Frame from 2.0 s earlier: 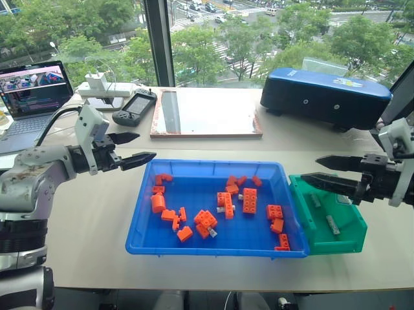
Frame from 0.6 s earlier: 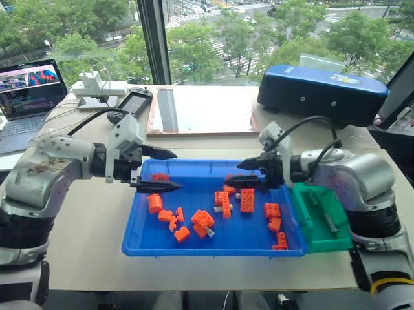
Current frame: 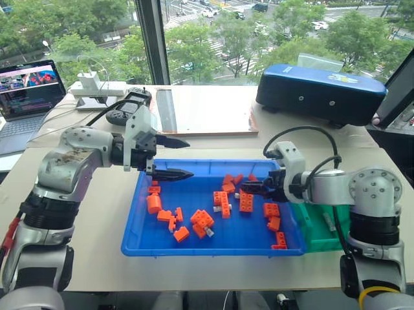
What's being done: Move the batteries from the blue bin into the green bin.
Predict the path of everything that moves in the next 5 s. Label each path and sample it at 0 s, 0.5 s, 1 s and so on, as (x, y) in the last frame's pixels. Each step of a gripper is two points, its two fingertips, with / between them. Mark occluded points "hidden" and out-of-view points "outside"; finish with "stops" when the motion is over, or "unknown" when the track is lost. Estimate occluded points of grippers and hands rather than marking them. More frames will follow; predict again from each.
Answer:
grey battery: (245, 197) (243, 196) (243, 196) (242, 189) (243, 187) (243, 187) (243, 188) (243, 189) (249, 191) (274, 197) (299, 204)
large orange eight-stud brick: (247, 200) (245, 200) (246, 200) (253, 190) (254, 197) (240, 231) (241, 237) stops
right gripper: (243, 184)/(240, 187) (237, 187)/(235, 191) (235, 188)/(234, 192) (247, 178)/(245, 182) (252, 181)/(246, 189) (249, 189)/(235, 206) (252, 168)/(238, 186) (244, 177)/(237, 192) (246, 184)/(242, 194) (280, 181)/(273, 192) (315, 179)/(304, 191)

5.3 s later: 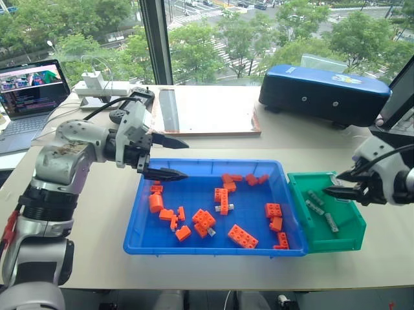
grey battery: (224, 208) (224, 208) (224, 208) (225, 214) (225, 221) (224, 225) (228, 229) (226, 227) (226, 226) (225, 224) (264, 188)
long narrow orange brick: (224, 202) (224, 202) (224, 202) (240, 197) (256, 191) (267, 191) (270, 192) hidden (268, 188) (268, 188) (271, 190)
small orange brick: (219, 195) (219, 195) (219, 195) (231, 191) (242, 187) (254, 185) (257, 186) hidden (257, 185) stops
left gripper: (190, 147)/(188, 176) (173, 151)/(176, 180) (161, 154)/(166, 182) (165, 154)/(169, 182) (168, 153)/(173, 181) (174, 154)/(177, 181) (175, 152)/(179, 180) (175, 155)/(179, 183) (173, 154)/(179, 182) (172, 153)/(177, 180) (176, 152)/(181, 179)
right gripper: (336, 177)/(322, 190) (288, 167)/(270, 183) (233, 176)/(215, 187) (246, 176)/(232, 187) (259, 177)/(248, 186) (270, 176)/(260, 185) (257, 155)/(241, 178) (234, 194)/(230, 223) (227, 210)/(227, 229) (226, 216)/(225, 226) (267, 185)/(265, 192)

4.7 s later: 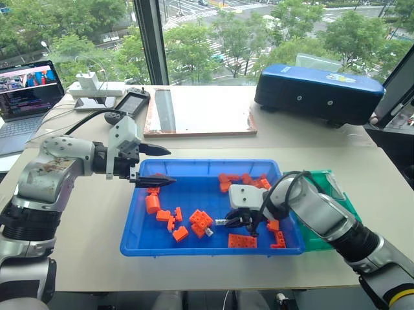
grey battery: (224, 222) (291, 166) (313, 179) (316, 194) (316, 201) (316, 201) hidden hidden hidden hidden hidden
square orange brick: (204, 220) (207, 220) (207, 220) (207, 220) (204, 220) (204, 220) (204, 220) (204, 219) (203, 213) (215, 191) (229, 200)
left gripper: (171, 153)/(177, 180) (180, 151)/(184, 178) (188, 146)/(190, 174) (190, 142)/(191, 171) (183, 143)/(186, 171) (164, 153)/(171, 180) (162, 150)/(169, 178) (160, 150)/(167, 179) (159, 149)/(167, 178) (161, 148)/(168, 176) (163, 149)/(170, 176)
right gripper: (225, 218)/(224, 225) (295, 163)/(292, 170) (322, 168)/(316, 178) (331, 172)/(323, 186) (311, 167)/(303, 184) (233, 186)/(233, 205) (208, 204)/(210, 227) (200, 202)/(206, 230) (204, 204)/(207, 221) (216, 182)/(217, 200) (222, 185)/(227, 213)

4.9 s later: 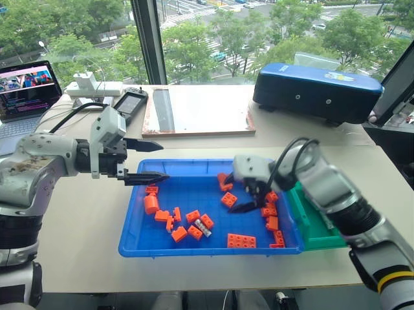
grey battery: (203, 228) (201, 227) (200, 225) (199, 224) (199, 222) (199, 222) (199, 222) (221, 194) (290, 163) (314, 205) (312, 218)
small orange brick: (207, 222) (209, 222) (212, 222) (224, 210) (234, 195) hidden hidden (237, 192) (240, 192) stops
left gripper: (164, 149)/(170, 176) (162, 149)/(169, 177) (160, 150)/(168, 178) (161, 150)/(169, 177) (163, 150)/(171, 177) (164, 150)/(172, 178) (163, 152)/(171, 180) (170, 153)/(176, 181) (192, 154)/(194, 184) (204, 144)/(208, 175) (182, 116)/(195, 143)
right gripper: (224, 183)/(228, 211) (217, 195)/(221, 218) (210, 208)/(213, 226) (213, 209)/(215, 220) (222, 179)/(222, 197) (209, 204)/(208, 226) (202, 214)/(200, 228) (222, 189)/(219, 198) (295, 159)/(290, 167) (325, 180)/(315, 189) (349, 126)/(324, 143)

